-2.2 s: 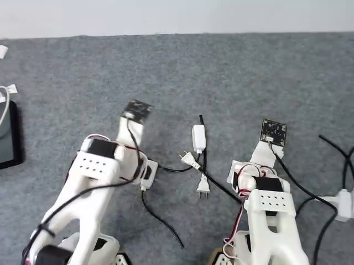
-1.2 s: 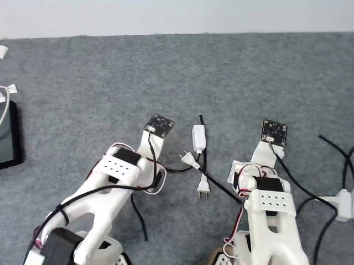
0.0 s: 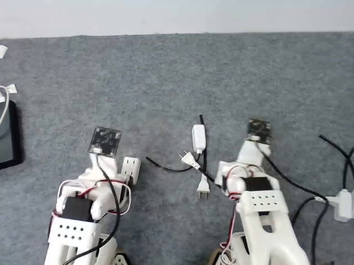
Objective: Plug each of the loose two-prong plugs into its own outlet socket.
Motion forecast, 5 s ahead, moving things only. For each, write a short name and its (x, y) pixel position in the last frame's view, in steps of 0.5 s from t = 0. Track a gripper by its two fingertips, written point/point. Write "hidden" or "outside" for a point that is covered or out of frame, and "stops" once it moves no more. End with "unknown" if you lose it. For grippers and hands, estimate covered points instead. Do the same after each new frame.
white two-prong plug with black cord: (203, 185) (203, 185) (204, 185) (210, 188) (210, 189) (210, 189) (207, 190) (204, 194) (203, 199) (203, 203) (202, 204)
second white two-prong plug with black cord: (190, 160) (190, 160) (190, 158) (191, 158) (191, 159) (191, 159) (189, 160) (186, 163) (184, 167) (182, 171) (181, 172)
left gripper: (115, 179)/(135, 182) (115, 181)/(140, 186) stops
right gripper: (231, 177)/(240, 178) (209, 168)/(226, 169) (199, 171)/(217, 172) (204, 173)/(221, 173) (206, 174)/(222, 174) (206, 175)/(222, 175) (203, 178)/(218, 177) (199, 182)/(215, 180) (198, 187)/(212, 184) (196, 191)/(210, 188) (195, 192)/(208, 189)

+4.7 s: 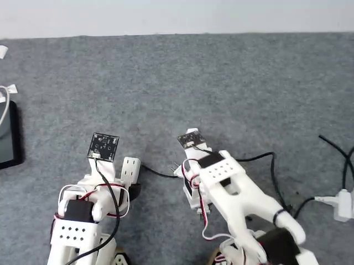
white two-prong plug with black cord: (202, 205) (201, 203) (204, 202) hidden hidden hidden hidden (150, 174) hidden hidden hidden
second white two-prong plug with black cord: (181, 173) (180, 172) (181, 169) hidden hidden hidden hidden (206, 143) stops
left gripper: (115, 182)/(141, 187) (115, 182)/(141, 187) (115, 182)/(141, 187) (115, 182)/(134, 186) (114, 182)/(127, 185) (114, 182)/(121, 184) (115, 180)/(122, 182) (119, 180)/(125, 182) (121, 181)/(127, 184) (114, 179)/(121, 181) (101, 174)/(108, 175)
right gripper: (196, 193)/(210, 189) (195, 191)/(207, 188) (199, 189)/(205, 189) (194, 186)/(201, 184) (190, 182)/(197, 179) (183, 179)/(189, 175) (162, 178)/(168, 173) (149, 177)/(154, 172) (144, 170)/(150, 166) (138, 161)/(144, 159) (135, 159)/(142, 158)

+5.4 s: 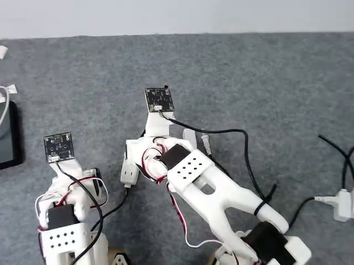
white outlet socket with black cord: (130, 172) (130, 172) (130, 172) (130, 173) (134, 181) (138, 189) (143, 194) (149, 197) (150, 197) (150, 196) hidden
left gripper: (90, 171)/(98, 169) (88, 170)/(97, 169) (86, 169)/(95, 168) (86, 169)/(96, 167) (95, 171)/(105, 171) (103, 174)/(114, 174) (117, 181)/(129, 187) (135, 191)/(149, 205) (139, 192)/(154, 206) (139, 191)/(154, 202) (134, 185)/(150, 190)
right gripper: (133, 157)/(139, 157) (133, 157)/(139, 157) (132, 157)/(139, 157) (135, 157)/(141, 157) (147, 153)/(154, 153) (160, 148)/(166, 149) (172, 148)/(179, 149) (184, 149)/(191, 150) stops

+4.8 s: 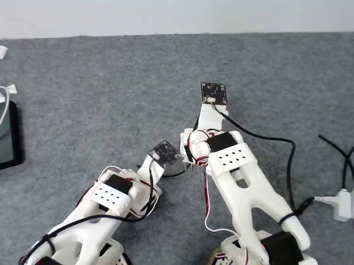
white outlet socket with black cord: (150, 196) (147, 161) (146, 153) (145, 148) stops
white two-prong plug with black cord: (189, 156) (189, 156) (189, 156) (191, 169) (195, 187) (200, 191) (194, 190) (199, 191) (203, 192) stops
left gripper: (139, 190)/(154, 200) (136, 170)/(154, 173) (136, 154)/(165, 154) (115, 163)/(152, 162) (87, 183)/(125, 180) (81, 191)/(117, 187) (82, 192)/(119, 189) stops
right gripper: (187, 150)/(194, 151) (187, 150)/(194, 151) (187, 150)/(194, 151) (187, 161)/(194, 161) (189, 178)/(196, 176) (195, 179)/(204, 178) (197, 174)/(212, 172) (199, 181)/(213, 178) (200, 185)/(213, 182) (200, 182)/(212, 181) (200, 179)/(211, 179)

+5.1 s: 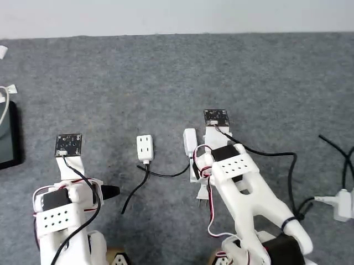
left gripper: (84, 192)/(120, 190) (84, 192)/(120, 190) (84, 192)/(120, 190) (92, 192)/(120, 191) (103, 191)/(120, 193) (113, 190)/(119, 194) (115, 190)/(120, 194) (109, 187)/(115, 190) (100, 183)/(107, 184) stops
right gripper: (200, 179)/(211, 179) (200, 181)/(209, 181) (200, 183)/(207, 183) (183, 185)/(189, 184) (161, 186)/(167, 183) (140, 188)/(145, 183) (137, 186)/(143, 182) (136, 174)/(142, 170) (138, 151)/(144, 150) (141, 142)/(148, 141) (141, 141)/(148, 140)

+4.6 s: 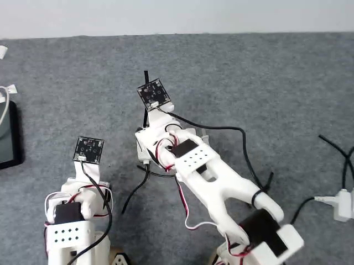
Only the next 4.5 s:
white outlet socket with black cord: (145, 148) (145, 148) (145, 148) (145, 148) (147, 151) (150, 159) hidden hidden (148, 159) (178, 144)
white two-prong plug with black cord: hidden hidden hidden hidden hidden hidden hidden (125, 169) (132, 160) (157, 142)
right gripper: (141, 143)/(148, 142) (141, 140)/(148, 139) (141, 140)/(148, 138) (142, 140)/(148, 139) (143, 146)/(149, 144) (145, 155)/(152, 153) (144, 167)/(151, 164) (141, 176)/(153, 170) (145, 167)/(159, 160) (173, 155)/(188, 151)

